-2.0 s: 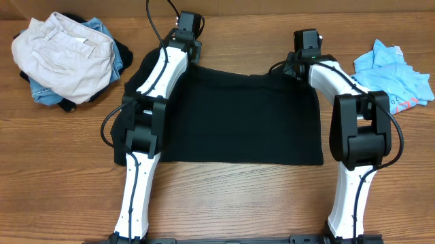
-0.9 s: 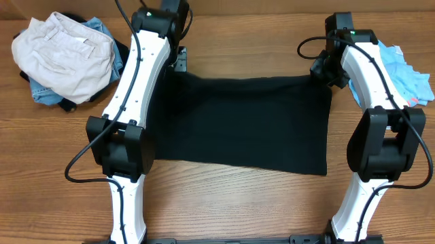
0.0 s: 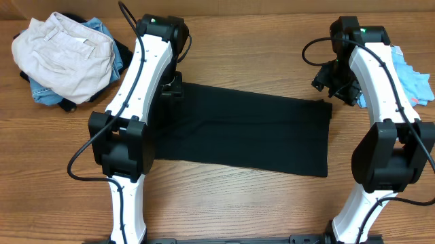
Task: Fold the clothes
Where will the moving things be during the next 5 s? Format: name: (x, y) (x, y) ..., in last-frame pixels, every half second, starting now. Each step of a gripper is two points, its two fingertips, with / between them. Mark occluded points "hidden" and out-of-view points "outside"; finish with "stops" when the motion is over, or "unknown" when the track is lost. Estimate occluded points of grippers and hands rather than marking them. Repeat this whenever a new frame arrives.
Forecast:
robot's left gripper: (147, 103)/(171, 103) (154, 95)/(187, 92) (155, 96)/(189, 93) (155, 96)/(189, 93) (155, 95)/(189, 92) (155, 95)/(189, 92) (155, 95)/(189, 92) (217, 101)/(219, 101) (185, 117)/(191, 117) (135, 116)/(138, 116) (201, 116)/(202, 116)
robot's right gripper: (320, 91)/(346, 104) (310, 80)/(332, 94) (311, 101)/(328, 111) (323, 114)/(325, 115) (336, 131)/(336, 131) (328, 125)/(330, 126) (322, 136)/(337, 140) (310, 130)/(310, 130) (316, 155)/(316, 155) (325, 148)/(325, 148) (271, 128)/(271, 128)

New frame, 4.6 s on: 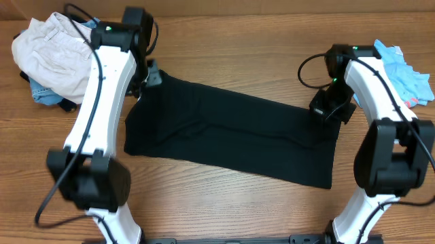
black t-shirt: (226, 129) (220, 130) (212, 131) (203, 131) (203, 131) (203, 131) (214, 133) (228, 134) (239, 135) stops
robot's left gripper: (141, 92)/(144, 91) (200, 116)/(203, 116) (156, 126)/(159, 125) (125, 104)/(160, 95) stops
robot's right gripper: (321, 126)/(321, 127) (272, 134)/(272, 134) (315, 146)/(316, 146) (332, 128)/(357, 150) (297, 140)/(314, 161) (283, 149)/(289, 155) (338, 146)/(338, 147) (298, 127)/(306, 130) (318, 110)/(346, 127) (305, 123)/(312, 128) (269, 109)/(277, 114)

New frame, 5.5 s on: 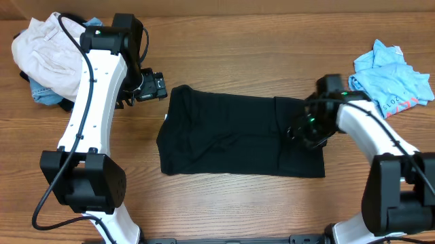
robot's right gripper: (283, 136)/(297, 143) (284, 155)/(284, 155) (271, 141)/(302, 150) (296, 128)/(321, 140) (298, 135)/(320, 146) (308, 145)/(309, 146) (314, 140)/(314, 140) (261, 139)/(279, 143) (276, 108)/(288, 113) (265, 108)/(278, 113) (278, 106)/(278, 106)

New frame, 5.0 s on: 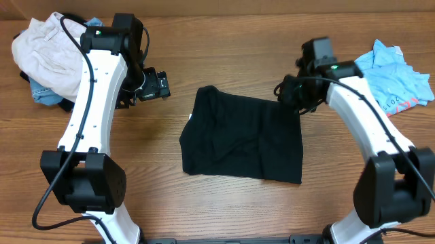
robot's left gripper: (130, 106)/(164, 97) (130, 108)/(165, 99) (133, 107)/(167, 98) (133, 107)/(167, 97) (133, 107)/(167, 97) (158, 99)/(189, 96) (181, 116)/(207, 119) (194, 123)/(215, 128) (191, 124)/(210, 128) (191, 127)/(210, 131) (203, 122)/(225, 125)
robot's right gripper: (281, 101)/(281, 101) (289, 103)/(289, 103) (286, 155)/(286, 155) (269, 139)/(274, 142) (264, 111)/(270, 114) (299, 75)/(331, 91) (268, 99)/(300, 108) (257, 108)/(274, 112) (221, 128)/(222, 129) (206, 122)/(206, 122) (263, 103)/(266, 104)

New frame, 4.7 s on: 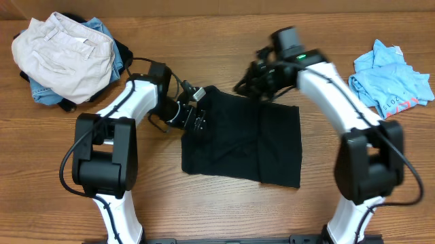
black t-shirt: (242, 138) (243, 138) (211, 129) (200, 125) (209, 127) (209, 127) (209, 127) (210, 128) stops
robot's left gripper: (194, 126)/(213, 130) (207, 124)/(210, 124) (162, 113)/(162, 113) (194, 98)/(195, 98) (225, 120)/(229, 120) (217, 101)/(251, 107) (146, 106)/(175, 94) (183, 120)/(198, 114) (196, 128)/(202, 126) (214, 138)/(223, 137) (134, 96)/(172, 87)
robot's right gripper: (234, 92)/(235, 93) (267, 107)/(268, 108) (279, 111)/(280, 112) (272, 130)/(274, 130) (268, 131)/(269, 132) (277, 127)/(283, 131) (275, 126)/(286, 132) (275, 127)/(286, 132) (275, 126)/(286, 131) (272, 122)/(287, 130) (250, 112)/(250, 112)

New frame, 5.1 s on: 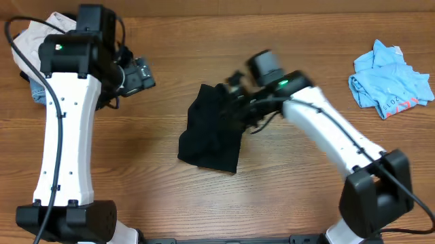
black t-shirt: (212, 129) (215, 130) (222, 132) (229, 133) (235, 131) (239, 129) (239, 129) (249, 120) stops
robot's left gripper: (113, 99)/(149, 83) (106, 110)/(143, 92) (107, 108)/(143, 90) (108, 108)/(144, 90) (108, 108)/(144, 90) (108, 107)/(144, 90) stops
robot's right gripper: (216, 126)/(216, 126) (222, 152)/(222, 152) (216, 111)/(237, 110) (201, 130)/(216, 125) (214, 122)/(214, 122) (256, 105)/(258, 105) (248, 97)/(259, 98) (288, 82)/(290, 83) (275, 98)/(288, 100) (254, 128)/(261, 127) (264, 142)/(264, 142)

